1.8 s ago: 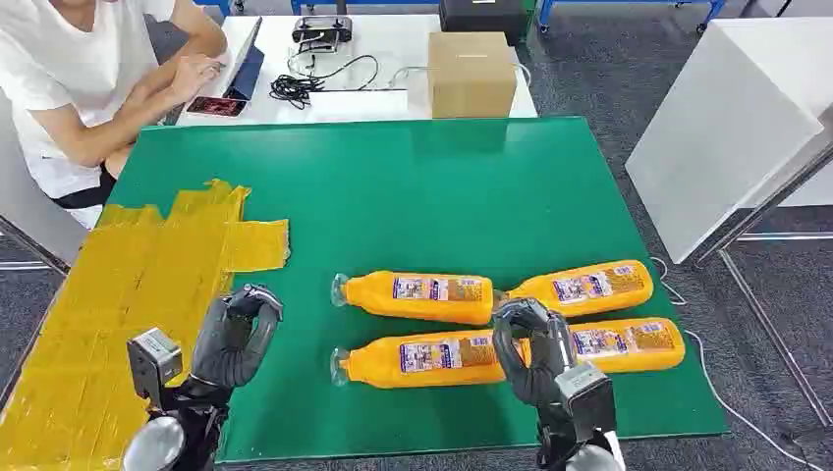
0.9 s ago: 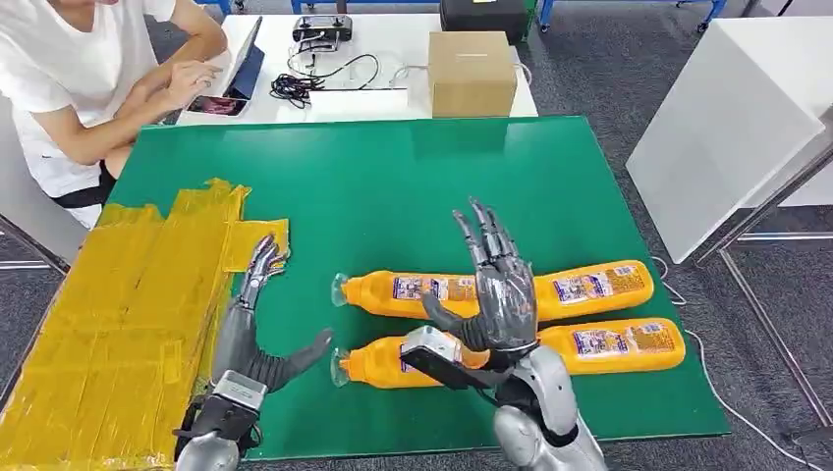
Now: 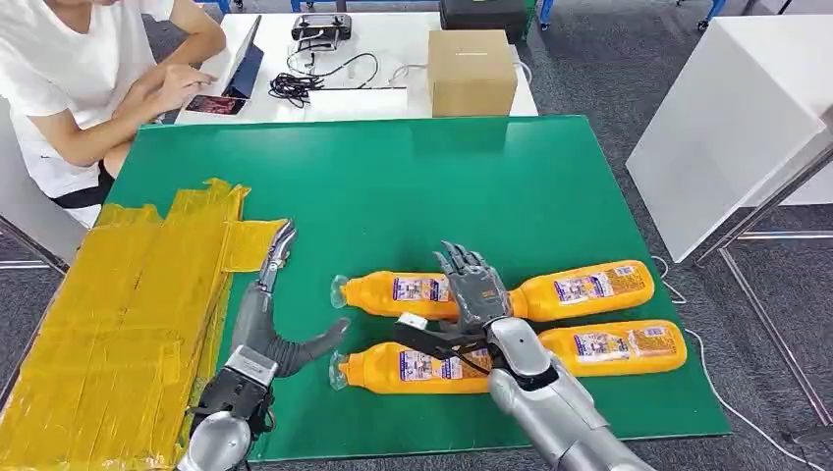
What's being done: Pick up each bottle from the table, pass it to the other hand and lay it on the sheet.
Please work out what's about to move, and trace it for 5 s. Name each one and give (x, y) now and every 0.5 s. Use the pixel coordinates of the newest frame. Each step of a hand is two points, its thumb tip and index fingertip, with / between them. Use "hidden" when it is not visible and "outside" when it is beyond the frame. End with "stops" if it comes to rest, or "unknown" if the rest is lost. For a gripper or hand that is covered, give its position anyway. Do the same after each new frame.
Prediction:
orange detergent bottle: (416, 295) (416, 288) (421, 269) (426, 251) (449, 208) (416, 221) (338, 255) (332, 260) (325, 265) (307, 265) (251, 268)
left robot hand: (346, 321)/(293, 226) (361, 320)/(315, 224) (368, 319)/(324, 223) (376, 319)/(333, 223) (368, 317)/(329, 229) (362, 301)/(340, 217) (362, 282)/(338, 198) (357, 283)/(337, 206) (352, 285)/(335, 215) (335, 282)/(321, 218) (285, 283)/(280, 225)
right robot hand: (440, 323)/(436, 252) (445, 316)/(452, 251) (451, 299)/(461, 242) (457, 282)/(469, 233) (454, 268)/(489, 221) (422, 281)/(458, 232) (366, 316)/(388, 252) (358, 320)/(378, 255) (349, 324)/(367, 258) (356, 329)/(375, 256) (397, 334)/(433, 256)
human hand on the left: (198, 74)/(215, 78) (195, 88)/(213, 96) (196, 91)/(217, 100) stops

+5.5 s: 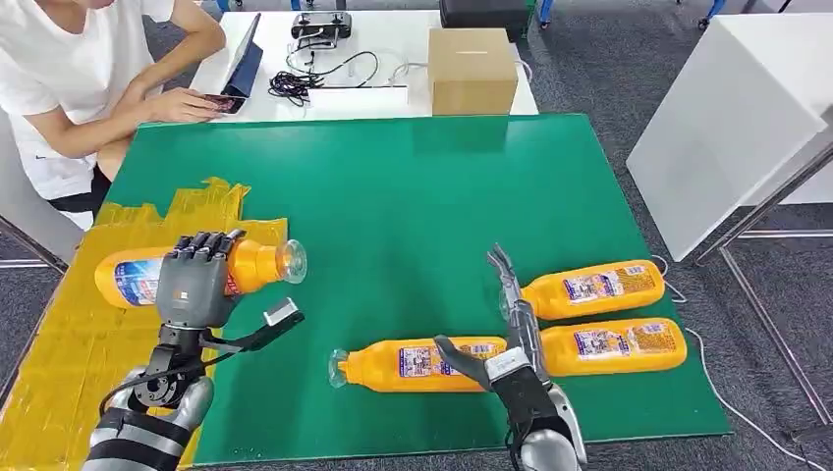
orange detergent bottle: (195, 271) (205, 289) (210, 283) (208, 293) (207, 297) (207, 297) (207, 297) (204, 294) (234, 221) (232, 163) (230, 104)
orange detergent bottle: (424, 364) (424, 364) (424, 364) (423, 362) (423, 346) (426, 333) (436, 286) (474, 254) (406, 242) (346, 271) (286, 299)
left robot hand: (234, 284)/(239, 233) (240, 297)/(246, 244) (241, 292)/(245, 248) (305, 295)/(270, 227) (316, 307)/(258, 214) (307, 320)/(252, 215) (305, 312)/(262, 230) (319, 312)/(289, 233) (336, 314)/(320, 229) (326, 313)/(318, 231) (316, 312)/(316, 233)
right robot hand: (439, 340)/(491, 255) (428, 369)/(443, 283) (428, 396)/(417, 316) (441, 395)/(422, 322) (443, 378)/(427, 319) (441, 368)/(435, 310) (439, 333)/(469, 275) (456, 304)/(505, 250) (405, 295)/(437, 232) (362, 322)/(381, 253) (319, 349)/(325, 275)
human hand on the left: (199, 95)/(221, 105) (202, 98)/(224, 108) (204, 103)/(226, 113) (199, 102)/(220, 112) (199, 105)/(220, 114) (199, 104)/(220, 115) (190, 91)/(213, 105) (198, 255)/(184, 280) (206, 191)/(200, 235) (206, 146)/(208, 184) (206, 100)/(215, 133)
human hand on the right: (125, 99)/(112, 121) (128, 101)/(115, 123) (131, 104)/(118, 127) (128, 104)/(115, 126) (129, 107)/(116, 129) (129, 108)/(116, 130) (125, 104)/(111, 131) (111, 118)/(103, 144) (109, 120)/(100, 146) (118, 108)/(109, 134) (126, 96)/(117, 122)

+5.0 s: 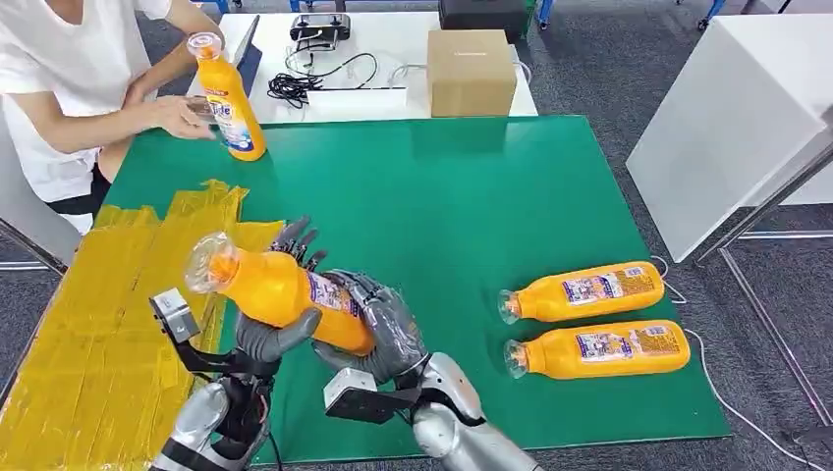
orange detergent bottle: (286, 299) (286, 301) (260, 301) (225, 300) (196, 301) (190, 302) (224, 305) (267, 313) (276, 316) stops
orange detergent bottle: (601, 350) (601, 350) (601, 350) (601, 350) (601, 350) (601, 350) (602, 352) (603, 353) (602, 350) (602, 369) (602, 361)
left robot hand: (316, 312)/(316, 233) (314, 313)/(301, 252) (286, 313)/(280, 261) (250, 312)/(256, 265) (228, 309)/(229, 263) (216, 308)/(213, 252) (252, 321)/(235, 260) (297, 329)/(251, 254) (308, 337)/(250, 254) (314, 358)/(262, 261) (326, 370)/(277, 261)
right robot hand: (319, 349)/(325, 275) (317, 353)/(320, 275) (347, 346)/(371, 256) (395, 332)/(443, 233) (460, 308)/(508, 221) (521, 318)/(528, 237) (593, 313)/(590, 235) (629, 316)/(632, 240) (633, 319)/(636, 245) (610, 329)/(612, 257) (591, 316)/(592, 254)
human hand on the left: (206, 100)/(215, 133) (190, 89)/(210, 107) (185, 86)/(201, 103) (185, 88)/(194, 108) (190, 94)/(201, 112) (193, 96)/(209, 111) (195, 93)/(209, 107) (197, 94)/(215, 108) (198, 95)/(217, 108) (198, 95)/(216, 108) (172, 94)/(181, 105)

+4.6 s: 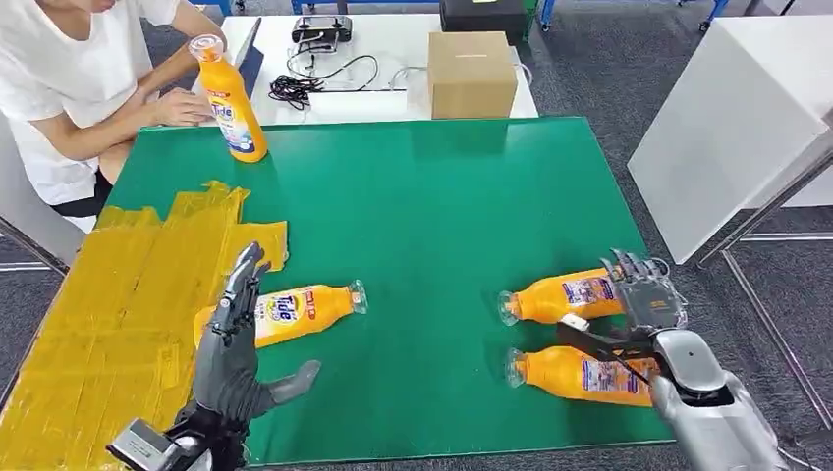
orange detergent bottle: (276, 316) (276, 316) (276, 316) (271, 314) (234, 245) (156, 158) (181, 132) (191, 130) stops
orange detergent bottle: (583, 293) (579, 288) (581, 282) (582, 278) (580, 250) (607, 234) (589, 225) (455, 250) (392, 263) (351, 277) (312, 304)
orange detergent bottle: (603, 376) (601, 358) (601, 358) (601, 358) (605, 362) stops
left robot hand: (316, 364)/(267, 263) (328, 371)/(280, 260) (331, 369)/(286, 260) (335, 369)/(290, 260) (342, 372)/(300, 268) (349, 372)/(309, 276) (351, 363)/(318, 272) (365, 354)/(337, 266) (368, 347)/(338, 260) (364, 342)/(332, 253) (345, 345)/(320, 251)
right robot hand: (603, 332)/(604, 260) (588, 312)/(590, 252) (590, 306)/(593, 254) (592, 302)/(595, 255) (589, 283)/(609, 229) (615, 279)/(649, 212) (548, 260)/(590, 229) (419, 295)/(458, 263) (367, 314)/(407, 272) (338, 326)/(378, 277) (318, 341)/(348, 294)
human hand on the left: (198, 95)/(216, 108) (165, 94)/(172, 104) (206, 204)/(199, 226) (234, 291)/(224, 321) (187, 211)/(192, 251) (166, 151)/(183, 174) (177, 150)/(201, 175) (173, 112)/(191, 128) (180, 98)/(198, 111) (190, 95)/(208, 108) (190, 95)/(208, 108)
human hand on the right: (129, 100)/(116, 124) (128, 104)/(113, 130) (119, 116)/(108, 139) (111, 126)/(103, 146) (107, 125)/(100, 147) (113, 119)/(103, 144) (106, 126)/(95, 146) (111, 124)/(99, 146) outside outside outside

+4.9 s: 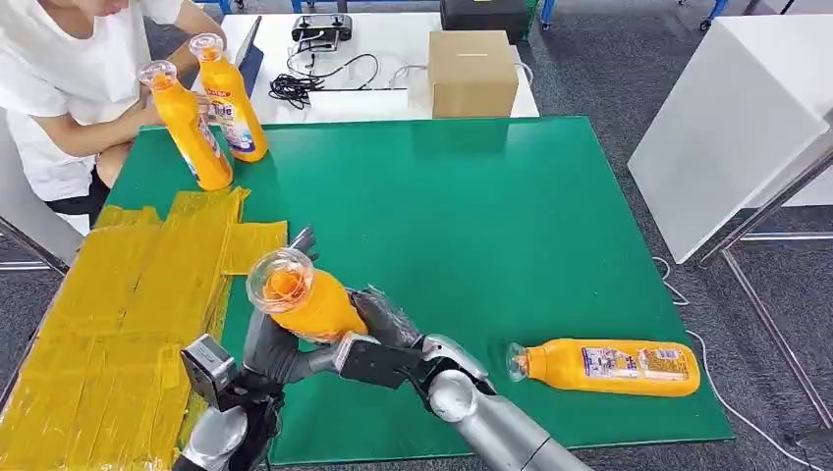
orange detergent bottle: (312, 303) (308, 306) (310, 307) (211, 269) (186, 281) (178, 286) (183, 286) (207, 305) (236, 332) (247, 340) (257, 348)
left robot hand: (346, 345)/(316, 246) (342, 345)/(333, 269) (350, 337)/(336, 289) (236, 286)/(239, 234) (218, 290)/(222, 247) (211, 290)/(217, 252) (216, 278)/(213, 229) (224, 264)/(195, 205) (233, 259)/(176, 194) (247, 271)/(178, 206) (260, 283)/(180, 219)
right robot hand: (319, 341)/(349, 294) (316, 344)/(345, 295) (325, 369)/(351, 299) (391, 360)/(415, 258) (432, 342)/(470, 245) (454, 327)/(501, 234) (472, 336)/(500, 251) (504, 370)/(513, 286) (541, 403)/(544, 317) (585, 406)/(585, 321) (629, 409)/(626, 325)
human hand on the left: (190, 95)/(208, 108) (190, 95)/(208, 108) (190, 95)/(208, 108) (190, 95)/(208, 108) (190, 95)/(209, 108) (191, 96)/(210, 110) (191, 96)/(211, 110) (191, 95)/(211, 109) (195, 110)/(214, 125) (216, 184)/(225, 201) (236, 258)/(236, 277)

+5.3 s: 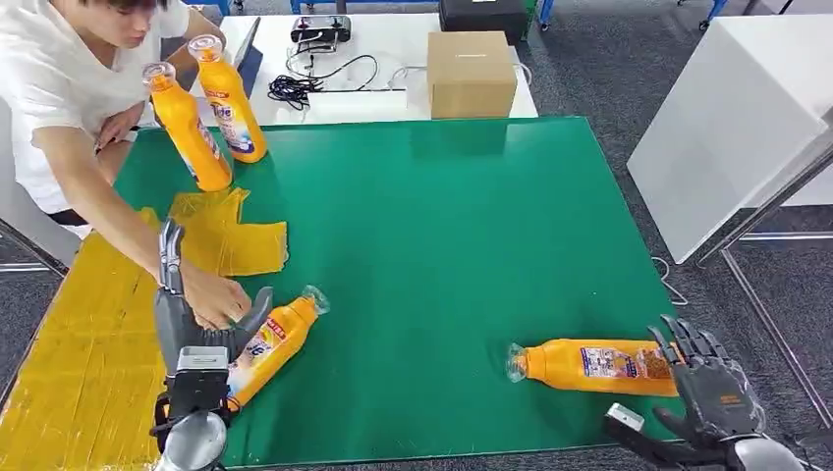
orange detergent bottle: (263, 353) (143, 286) (135, 131) stops
orange detergent bottle: (607, 367) (604, 363) (604, 362) (605, 358) (565, 317) (535, 273) (522, 222) (425, 225) (362, 243) (317, 260) (301, 261)
left robot hand: (268, 290)/(181, 226) (273, 290)/(187, 225) (279, 289)/(189, 224) (286, 285)/(194, 224) (302, 295)/(216, 223) (326, 306)/(257, 225) (363, 319)/(327, 233) (378, 318)/(355, 232) (377, 309)/(352, 223) (366, 297)/(338, 208) (355, 293)/(325, 207)
right robot hand: (656, 411)/(651, 328) (636, 397)/(631, 317) (634, 394)/(638, 324) (640, 386)/(639, 328) (601, 360)/(607, 295) (554, 326)/(573, 267) (494, 280)/(538, 244) (412, 287)/(452, 237) (372, 309)/(400, 246) (342, 329)/(361, 256) (331, 328)/(351, 256)
human hand on the left: (249, 302)/(242, 323) (156, 254)/(141, 298) (128, 133)/(143, 151) (146, 104)/(164, 115) (171, 102)/(192, 112) (186, 100)/(210, 111) stops

